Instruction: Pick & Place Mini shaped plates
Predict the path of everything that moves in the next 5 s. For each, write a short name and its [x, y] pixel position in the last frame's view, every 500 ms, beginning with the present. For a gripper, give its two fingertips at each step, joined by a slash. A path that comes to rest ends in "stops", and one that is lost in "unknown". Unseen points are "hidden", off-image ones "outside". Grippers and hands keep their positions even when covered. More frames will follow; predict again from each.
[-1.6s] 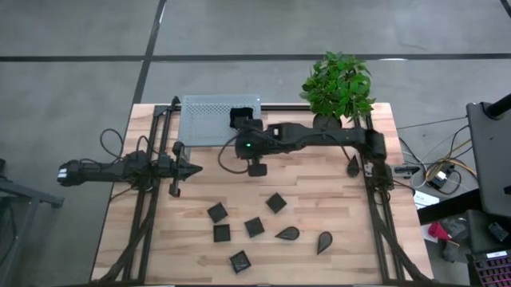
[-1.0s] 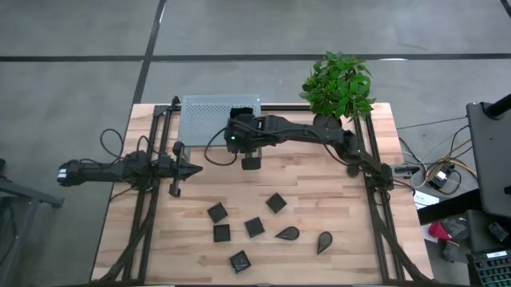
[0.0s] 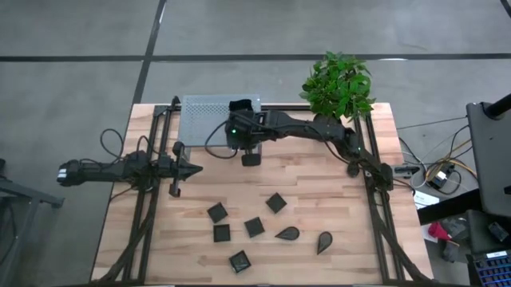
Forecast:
robot's right gripper: [240, 142]/[240, 142] [241, 139]/[241, 139] [240, 140]/[240, 140] [241, 142]/[240, 139] [249, 153]/[249, 147] [260, 190]/[260, 185] [274, 221]/[275, 218] [294, 244]/[295, 241] [312, 249]/[315, 245] [319, 245]/[322, 242] [321, 243]/[323, 241]

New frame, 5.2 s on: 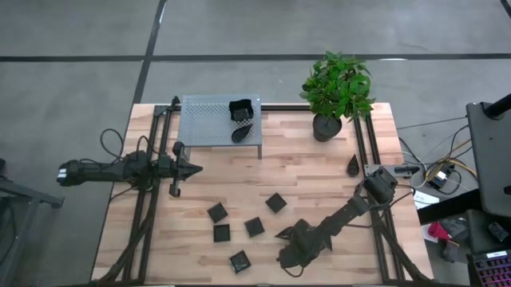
black teardrop mini plate: [326, 241] hidden hidden hidden hidden hidden [240, 133] stops
robot's right gripper: [322, 242]/[322, 242] [313, 233]/[313, 233] [285, 204]/[285, 204] [264, 166]/[264, 166] [251, 138]/[251, 138] [244, 135]/[244, 135] [244, 135]/[244, 135] [245, 134]/[245, 133] [251, 125]/[248, 122] [266, 146]/[265, 144] [281, 169]/[282, 166]

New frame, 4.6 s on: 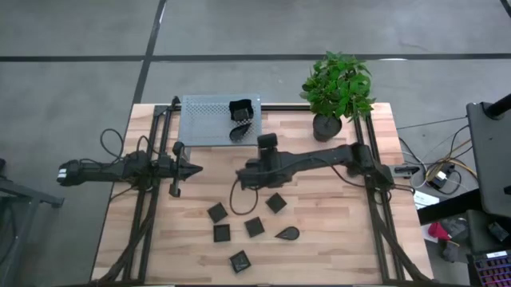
black teardrop mini plate: [353, 167] hidden hidden hidden hidden hidden [353, 167] [351, 164] [347, 159] hidden [284, 183]
robot's right gripper: [268, 153]/[268, 151] [284, 174]/[285, 171] [312, 188]/[313, 185] [338, 186]/[341, 181] [346, 183]/[350, 179] [349, 178]/[353, 174] [349, 176]/[351, 173] [349, 174]/[349, 174] [332, 176]/[332, 176] [295, 179]/[295, 179] [292, 194]/[292, 194]

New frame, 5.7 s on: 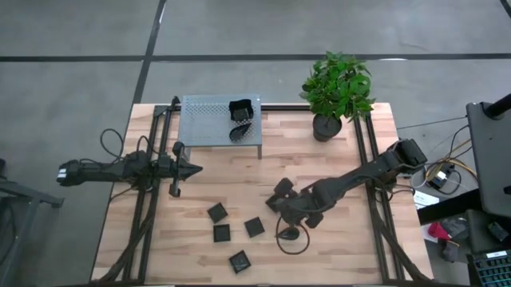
black teardrop mini plate: [275, 203] [261, 211] [250, 216] [240, 222] [238, 226] [241, 232] [241, 232] [241, 230] [240, 227] [240, 221] [240, 214]
robot's left gripper: [202, 169]/[202, 169] [201, 164]/[201, 164] [199, 160]/[199, 160] [208, 168]/[206, 174] [217, 185]/[215, 192] [231, 205]/[227, 212] [231, 219]/[226, 225] [232, 220]/[227, 227] [232, 223]/[230, 225] [230, 224]/[230, 224] [231, 215]/[231, 215]
robot's right gripper: [288, 205]/[288, 205] [272, 212]/[272, 212] [259, 214]/[259, 214] [246, 221]/[246, 221] [244, 230]/[244, 230] [247, 235]/[247, 235] [248, 235]/[248, 235] [247, 234]/[247, 234] [247, 232]/[247, 232] [245, 229]/[245, 228] [242, 222]/[238, 214]

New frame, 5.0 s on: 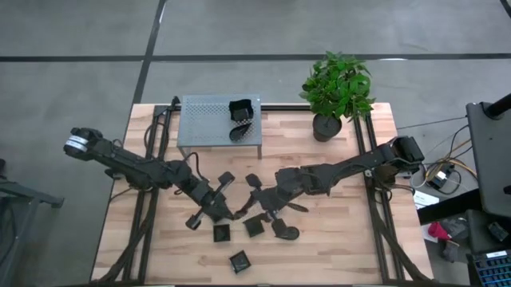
black teardrop mini plate: [240, 214] [236, 179] [233, 144] [236, 128] [238, 129] stops
robot's left gripper: [231, 215]/[231, 215] [236, 169]/[236, 169] [232, 138]/[232, 138] [239, 131]/[239, 131] [241, 131]/[241, 131] [240, 133]/[240, 133] [237, 130]/[241, 134] [238, 137]/[241, 142] [240, 147]/[243, 152] [243, 163]/[245, 169] [243, 169]/[244, 175]
robot's right gripper: [242, 222]/[238, 214] [254, 224]/[250, 213] [260, 230]/[256, 221] [263, 230]/[259, 221] [262, 230]/[259, 221] [262, 230]/[259, 221] [262, 230]/[258, 221] [262, 228]/[258, 220] [266, 230]/[263, 222] stops

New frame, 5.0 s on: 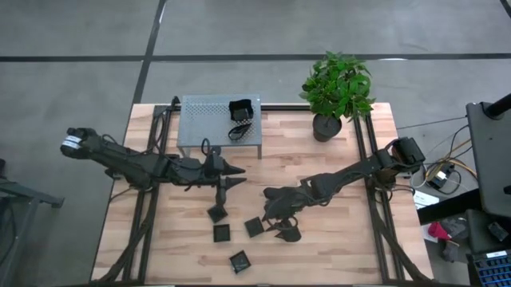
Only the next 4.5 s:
robot's left gripper: [243, 169]/[244, 175] [243, 178]/[244, 185] [248, 201]/[248, 208] [249, 211]/[249, 218] [251, 211]/[251, 218] stops
robot's right gripper: [266, 231]/[262, 223] [266, 231]/[263, 222] [274, 230]/[272, 221] [275, 221]/[274, 213] [288, 220]/[289, 212] [297, 235]/[299, 227] [295, 242]/[295, 234] [287, 246]/[287, 240] [288, 246]/[287, 242] [290, 242]/[290, 242]

